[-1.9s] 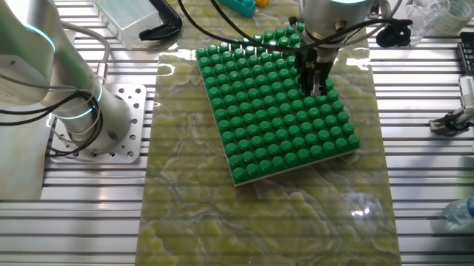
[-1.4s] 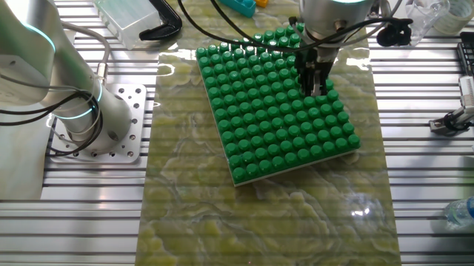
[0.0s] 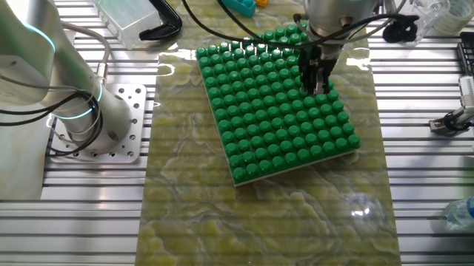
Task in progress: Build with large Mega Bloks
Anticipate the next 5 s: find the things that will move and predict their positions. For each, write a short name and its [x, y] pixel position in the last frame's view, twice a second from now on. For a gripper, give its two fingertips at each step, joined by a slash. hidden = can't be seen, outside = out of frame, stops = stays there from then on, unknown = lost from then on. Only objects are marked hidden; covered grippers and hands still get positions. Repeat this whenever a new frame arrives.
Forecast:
gripper: [306, 90]/[306, 90] [307, 88]/[307, 88] [311, 76]/[311, 76] [306, 53]/[306, 53] [308, 42]/[308, 42] [311, 36]/[311, 36] [311, 36]/[311, 36] [311, 36]/[311, 36] [306, 22]/[306, 22] [300, 9]/[301, 14] [299, 8]/[301, 14]

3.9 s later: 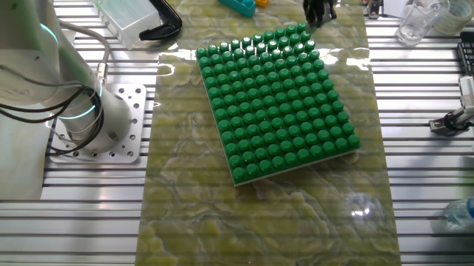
gripper: [308, 26]/[308, 26] [299, 11]/[300, 14] [300, 8]/[301, 14] [301, 11]/[301, 12] [301, 11]/[301, 11] [299, 11]/[300, 11] [298, 7]/[300, 14] outside/[302, 5] outside outside outside

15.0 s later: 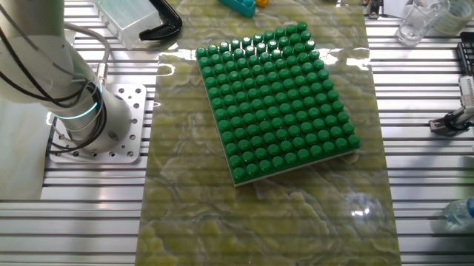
orange building block: hidden hidden [298, 16] [298, 25] [299, 39] [300, 51] [301, 53] [300, 53] stops
gripper: outside outside [299, 7]/[303, 15] [298, 28]/[303, 35] [302, 42]/[306, 50] [302, 43]/[306, 51] [302, 46]/[306, 54] [302, 46]/[306, 54] [300, 47]/[304, 55] stops

